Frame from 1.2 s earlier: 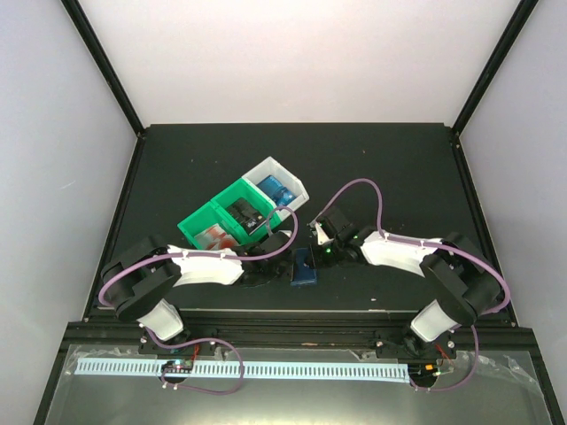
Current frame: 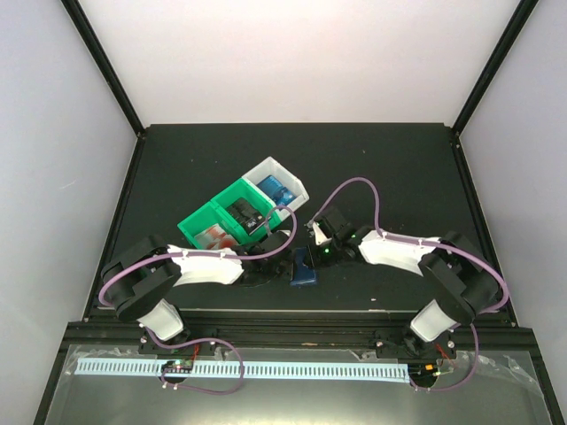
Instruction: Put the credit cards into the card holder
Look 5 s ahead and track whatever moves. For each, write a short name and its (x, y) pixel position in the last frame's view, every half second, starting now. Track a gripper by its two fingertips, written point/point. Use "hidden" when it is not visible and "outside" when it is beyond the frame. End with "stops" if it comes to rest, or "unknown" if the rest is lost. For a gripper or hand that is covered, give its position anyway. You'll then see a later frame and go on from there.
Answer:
left gripper: (293, 261)/(292, 270) (291, 261)/(290, 271) (289, 261)/(289, 272) (288, 261)/(287, 273) (287, 261)/(287, 273) (286, 261)/(286, 273) (285, 260)/(285, 273) (280, 256)/(281, 269) (254, 233)/(266, 246) (183, 213)/(215, 218) (160, 211)/(195, 215)
right gripper: (306, 264)/(307, 258) (305, 265)/(305, 259) (304, 267)/(304, 259) (303, 266)/(302, 259) (301, 265)/(300, 259) (297, 265)/(297, 258) (294, 266)/(293, 258) (308, 265)/(309, 255) (364, 229)/(378, 226) (419, 221)/(452, 229) (428, 224)/(463, 232)

